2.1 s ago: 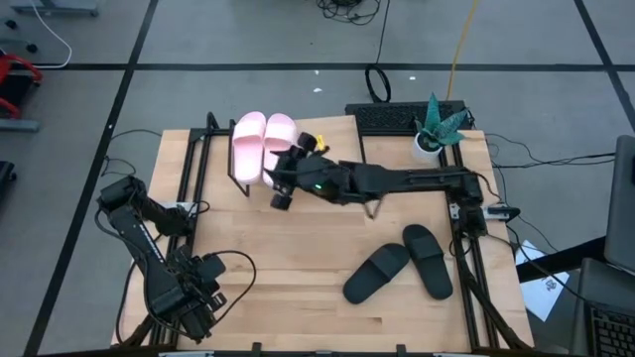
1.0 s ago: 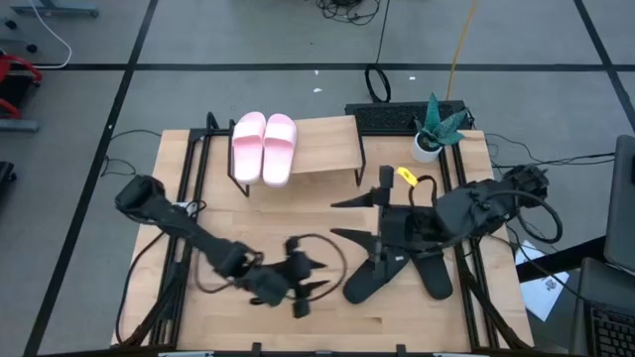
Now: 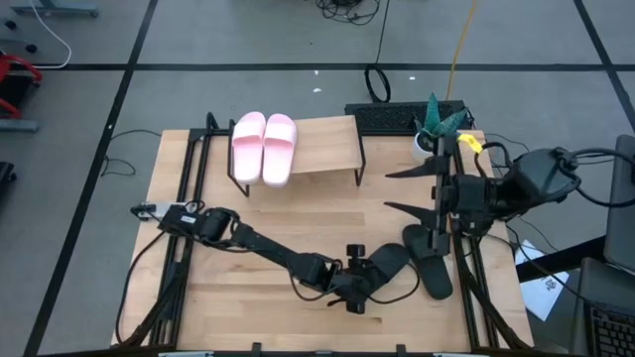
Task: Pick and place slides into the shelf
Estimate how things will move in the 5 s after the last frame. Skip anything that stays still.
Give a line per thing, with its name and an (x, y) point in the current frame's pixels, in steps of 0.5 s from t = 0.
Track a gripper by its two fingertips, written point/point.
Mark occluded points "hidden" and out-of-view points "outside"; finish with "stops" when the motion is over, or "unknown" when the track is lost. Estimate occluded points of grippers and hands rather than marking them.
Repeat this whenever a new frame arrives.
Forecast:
black slide sandal: (376, 273) (376, 273) (376, 273) (375, 275) (373, 279) (359, 222) (345, 165) (331, 120) (325, 127) (316, 135) (314, 140)
robot's left gripper: (375, 269)/(375, 282) (376, 259)/(376, 271) (378, 258)/(378, 270) (378, 252)/(378, 262) (378, 260)/(378, 261) (357, 210)/(357, 210) (331, 148)/(331, 148) (318, 108)/(318, 108) (318, 114)/(318, 114) (304, 119)/(304, 119) (302, 127)/(302, 127)
robot's right gripper: (386, 202)/(387, 178) (376, 211)/(377, 188) (371, 210)/(373, 186) (372, 209)/(374, 186) (372, 207)/(375, 183) (384, 178)/(391, 155) (398, 166)/(405, 143) (394, 148)/(403, 126) (392, 138)/(402, 117) stops

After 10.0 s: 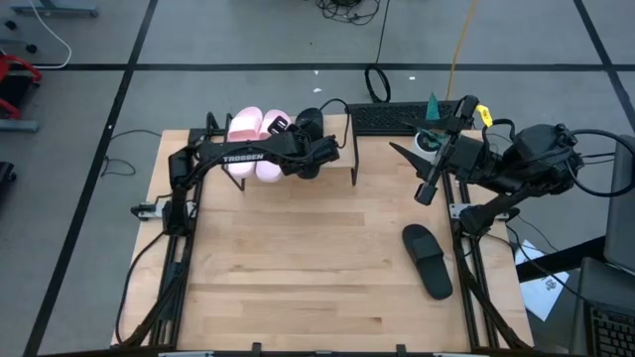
robot's left gripper: (294, 127)/(299, 131) (290, 124)/(302, 134) (293, 120)/(305, 131) (295, 124)/(307, 134) (293, 126)/(305, 137) (285, 135)/(301, 147) (280, 169)/(292, 186) stops
robot's right gripper: (390, 142)/(400, 121) (390, 142)/(400, 121) (390, 142)/(400, 121) (390, 142)/(400, 121) (390, 142)/(400, 121) (387, 155)/(394, 134) (416, 236)/(413, 220) (441, 267)/(435, 253) (434, 269)/(430, 256) (430, 261)/(428, 248) (423, 250)/(423, 240)

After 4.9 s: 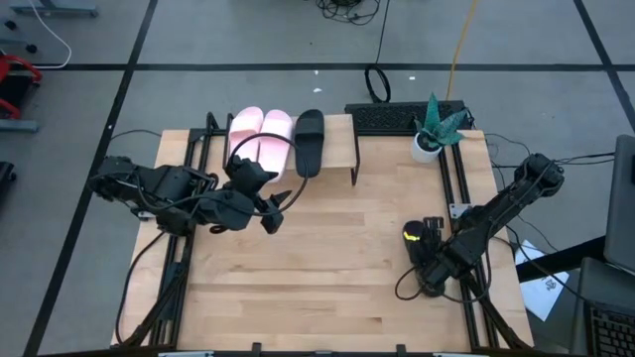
black slide sandal: (424, 259) (426, 260) (409, 251) (364, 198) (341, 146) (337, 136) (336, 137) (337, 138) (339, 140) stops
robot's left gripper: (280, 174)/(292, 190) (280, 174)/(292, 190) (263, 166)/(277, 182) (244, 147)/(259, 162) (230, 126)/(245, 141) (223, 117)/(239, 131) stops
robot's right gripper: (423, 251)/(423, 240) (424, 243)/(424, 243) (412, 242)/(412, 242) (355, 185)/(355, 185) (340, 121)/(340, 121) (338, 118)/(338, 118) (337, 119)/(337, 119) (340, 120)/(340, 120) (340, 128)/(340, 128) (335, 132)/(335, 132) (331, 129)/(331, 129)

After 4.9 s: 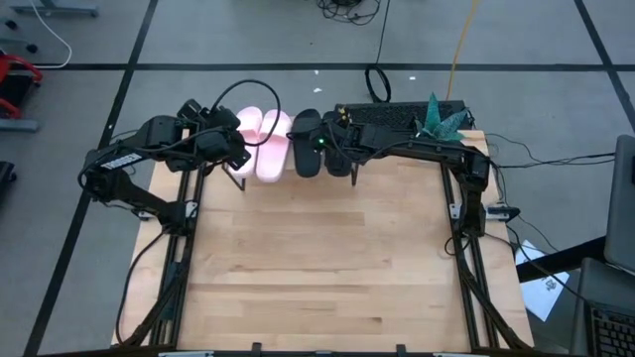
robot's left gripper: (222, 116)/(237, 131) (222, 116)/(238, 130) (222, 116)/(238, 130) (223, 116)/(238, 131) (223, 116)/(238, 131) (223, 116)/(238, 131) (225, 121)/(239, 137) (216, 163)/(222, 181) (200, 187)/(201, 204) (231, 236)/(226, 252) (234, 216)/(232, 232)
robot's right gripper: (331, 130)/(331, 130) (332, 129)/(332, 129) (330, 137)/(330, 134) (329, 138)/(330, 130) (330, 139)/(331, 129) (327, 146)/(328, 135) (329, 152)/(331, 141) (361, 162)/(367, 149) (410, 175)/(415, 162) (395, 213)/(396, 201) (419, 191)/(420, 181)

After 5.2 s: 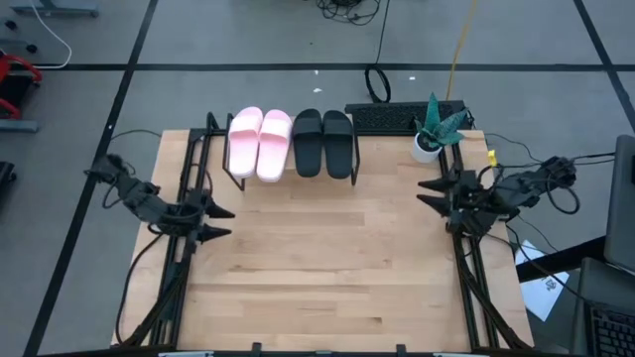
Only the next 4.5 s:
robot's right gripper: (417, 196)/(418, 185) (410, 209)/(410, 198) (408, 211)/(408, 202) (407, 228)/(405, 218) stops

